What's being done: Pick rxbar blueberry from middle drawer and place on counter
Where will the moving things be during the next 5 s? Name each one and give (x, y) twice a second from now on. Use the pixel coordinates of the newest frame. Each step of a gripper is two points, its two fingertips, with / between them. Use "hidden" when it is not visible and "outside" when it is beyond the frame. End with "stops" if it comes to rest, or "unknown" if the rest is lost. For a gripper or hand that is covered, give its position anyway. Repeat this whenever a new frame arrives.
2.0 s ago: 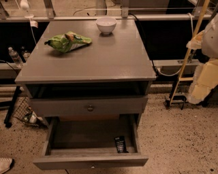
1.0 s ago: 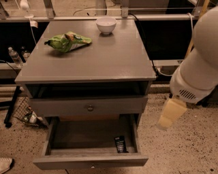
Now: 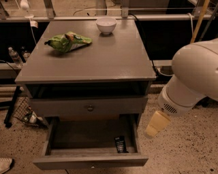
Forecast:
robot gripper with yellow fingers: (147, 137)/(162, 98) (133, 143)/(150, 110) (119, 149)/(137, 119) (116, 149)/(134, 120) (108, 149)/(126, 123) (106, 148)/(123, 124) (105, 146)/(122, 124) (104, 146)/(121, 124) (101, 145)/(118, 124) (97, 143)/(114, 125) (96, 142)/(112, 125)

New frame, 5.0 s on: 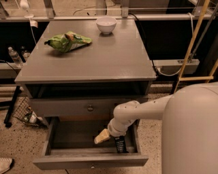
dark blue rxbar snack bar: (121, 145) (121, 145) (121, 145) (121, 145) hidden hidden (121, 145) (121, 145) (120, 145) (118, 145) (114, 144)
robot gripper with yellow fingers: (96, 142)/(112, 125) (99, 141)/(115, 126) (102, 143)/(118, 128) (105, 145)/(120, 131) (104, 146)/(121, 134) (103, 147)/(122, 136) (103, 149)/(123, 137) (111, 146)/(120, 141) (113, 143)/(118, 142) (112, 144)/(116, 143) (109, 141)/(112, 141)

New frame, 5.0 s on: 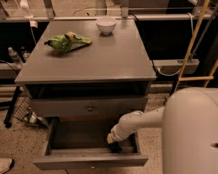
dark blue rxbar snack bar: (114, 144) (121, 140) (129, 135) (129, 134) (131, 132) (139, 127) (148, 120) (156, 114) (159, 110) (167, 99) (174, 90)
robot gripper with yellow fingers: (109, 141)/(112, 141) (115, 136)/(117, 138) (125, 132)/(126, 133) (125, 131)/(127, 132) (127, 129)/(128, 130) (135, 124)/(136, 126) (143, 118)/(144, 120) (151, 111)/(153, 113) (154, 108)/(155, 110) (161, 97)/(162, 99) (167, 88)/(169, 90)

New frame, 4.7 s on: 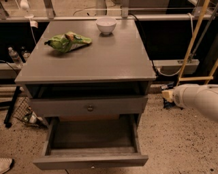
dark blue rxbar snack bar: (169, 96) (176, 87) (175, 78) (170, 70) (161, 63) (151, 58) (141, 59) (140, 62) stops
robot gripper with yellow fingers: (162, 94)/(164, 96) (170, 85)/(171, 87) (169, 76)/(170, 79) (163, 69)/(165, 72) (155, 62)/(156, 64) (145, 58)/(147, 59) (134, 59)/(136, 60) (128, 60)/(131, 62) (125, 63)/(128, 64) (123, 63)/(128, 66) (121, 66)/(131, 72)

